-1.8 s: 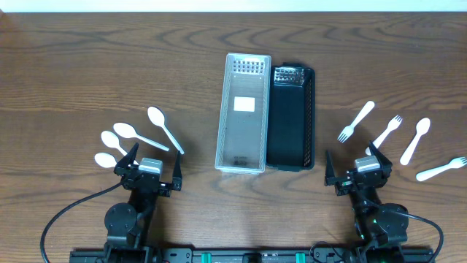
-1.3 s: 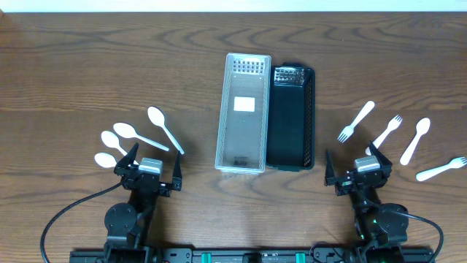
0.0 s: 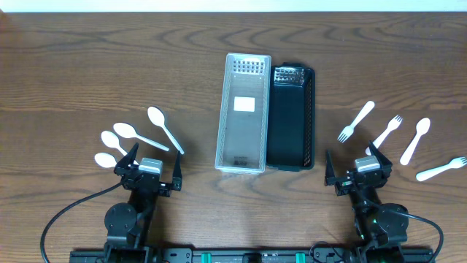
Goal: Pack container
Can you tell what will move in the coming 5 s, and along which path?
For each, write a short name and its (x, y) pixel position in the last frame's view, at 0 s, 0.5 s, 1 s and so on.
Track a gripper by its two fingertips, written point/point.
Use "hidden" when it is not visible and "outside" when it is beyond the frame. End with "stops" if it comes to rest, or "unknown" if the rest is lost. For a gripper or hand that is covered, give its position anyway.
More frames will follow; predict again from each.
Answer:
robot's left gripper: (139, 145)/(178, 153) (138, 145)/(177, 151) (128, 125)/(169, 126) (137, 114)/(176, 112) (139, 117)/(177, 114) stops
robot's right gripper: (327, 151)/(368, 142) (328, 149)/(366, 144) (349, 134)/(391, 137) (337, 106)/(377, 111) (345, 123)/(373, 146) (338, 122)/(363, 144) (332, 117)/(357, 138) (335, 119)/(359, 139) (341, 125)/(356, 136) (346, 128)/(351, 132) (346, 129)/(352, 133)

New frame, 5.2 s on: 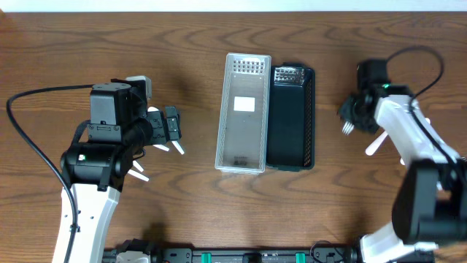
white plastic fork: (359, 112) (306, 100) (284, 115) (285, 123) stops
robot's right gripper: (351, 114)/(357, 118) (299, 96)/(307, 97) (279, 121)/(293, 121) (325, 85)/(351, 95) (398, 103)/(426, 129) (381, 119)/(408, 141) (379, 116)/(406, 136) (378, 119)/(403, 137) (383, 121)/(399, 133) (386, 118)/(400, 129) (390, 121)/(396, 126)

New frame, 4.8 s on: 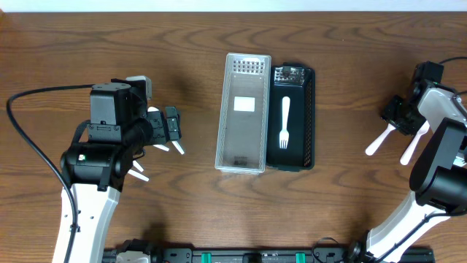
white plastic fork: (384, 135) (382, 137) (371, 118) (326, 114) (291, 126) (276, 139) stops
robot's right gripper: (388, 120)/(398, 127) (390, 122)/(396, 126) (388, 103)/(395, 107) (316, 85)/(323, 87) (282, 100)/(307, 105) (366, 61)/(401, 79) (434, 109)/(463, 136) (416, 132)/(442, 155) (413, 131)/(439, 152) stops

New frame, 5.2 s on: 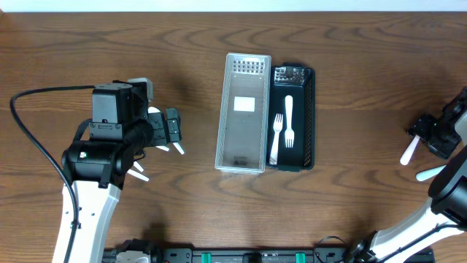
white thick-handled spoon: (415, 141) (419, 144) (413, 142) (355, 98) (298, 104) (283, 117) stops
robot's right gripper: (414, 135)/(434, 150) (421, 142)/(424, 144) (418, 141)/(420, 143) (358, 82)/(361, 83) (290, 103)/(293, 104) (293, 92)/(311, 96) (424, 81)/(446, 108) (455, 130)/outside (456, 146)/outside (458, 149)/outside (456, 151)/outside

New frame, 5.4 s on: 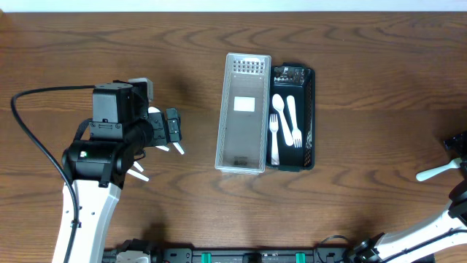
pale mint plastic fork: (441, 169) (441, 169) (441, 170) (425, 164) (352, 130) (295, 115) (285, 127) (279, 134) stops
robot's left gripper: (140, 121)/(178, 118) (140, 121)/(178, 118) (140, 121)/(178, 118) (140, 121)/(178, 118) (140, 121)/(178, 118) (140, 124)/(178, 121) (140, 126)/(178, 122) (124, 112)/(161, 93) (146, 123)/(177, 108) (153, 128)/(182, 115) (158, 131)/(187, 117)
robot's right gripper: (454, 151)/outside (459, 159)/outside (461, 162)/(466, 170) (454, 162)/(459, 169) (375, 80)/(382, 83) (294, 94)/(301, 95) (285, 99)/(301, 100) (355, 62)/(384, 72) (384, 72)/(412, 83) (384, 74)/(412, 84) (384, 78)/(412, 88)

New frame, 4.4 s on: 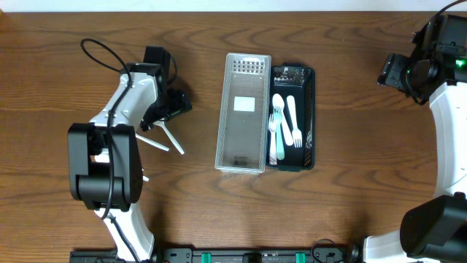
white thin-handled spoon: (165, 129) (165, 129) (165, 129) (168, 128) (171, 126) (186, 104) (210, 99) (242, 127) stops
robot's left gripper: (152, 125)/(181, 112) (158, 131)/(186, 117) (159, 132)/(186, 119) (168, 129)/(176, 125) (172, 127)/(173, 127) (173, 129)/(174, 129) (230, 82)/(231, 82) (240, 111)/(255, 114) (147, 86)/(184, 71) (120, 137)/(142, 109) (135, 145)/(157, 121)
robot's right gripper: (384, 73)/(412, 83) (384, 78)/(412, 87) (384, 82)/(412, 91) stops

